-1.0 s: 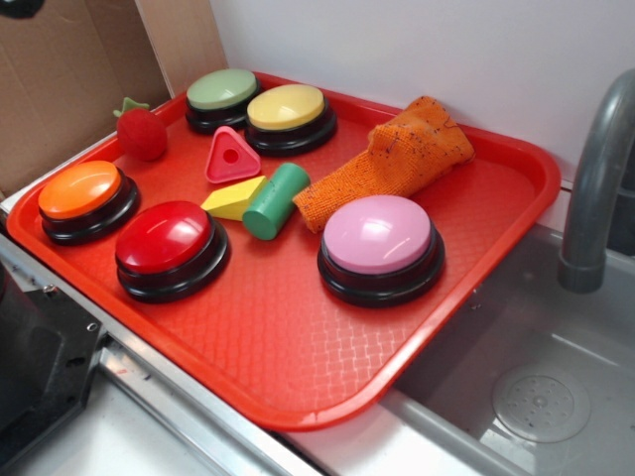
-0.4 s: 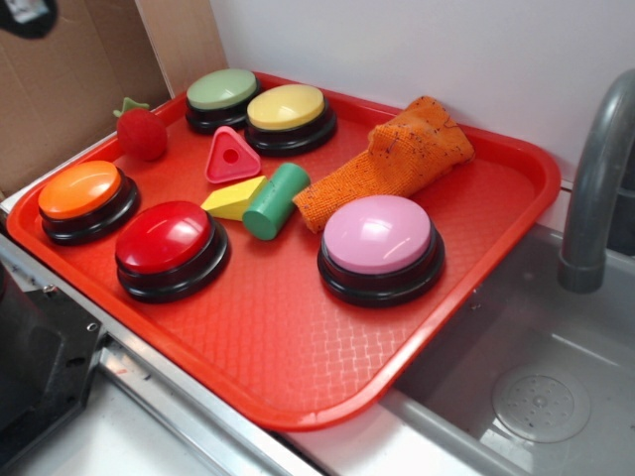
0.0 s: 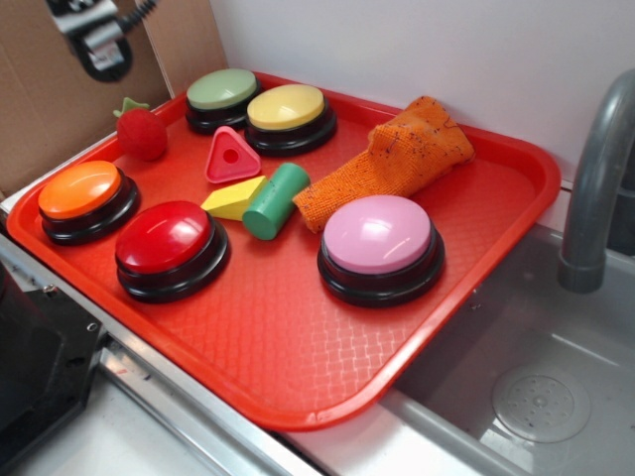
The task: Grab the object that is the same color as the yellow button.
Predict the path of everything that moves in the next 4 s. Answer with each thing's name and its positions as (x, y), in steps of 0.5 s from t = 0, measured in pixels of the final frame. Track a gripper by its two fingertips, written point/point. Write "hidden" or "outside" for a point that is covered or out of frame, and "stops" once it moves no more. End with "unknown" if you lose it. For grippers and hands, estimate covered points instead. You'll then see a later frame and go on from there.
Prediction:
yellow wedge block: (235, 198) (235, 198) (235, 198) (235, 198) (235, 198) (235, 198) (234, 198) (225, 181) (199, 137)
green cylinder block: (276, 201) (276, 201) (276, 201) (276, 201) (284, 203) (286, 206) (294, 205) (292, 205) (282, 205)
robot's right gripper: (96, 31)/(125, 63) (194, 79)/(196, 113) (252, 123)/(235, 160) (284, 148)/(261, 191) (294, 172)/(270, 216) (288, 188)/(265, 231) (286, 194)/(273, 226) (279, 193)/(269, 222) (232, 82)/(252, 105)

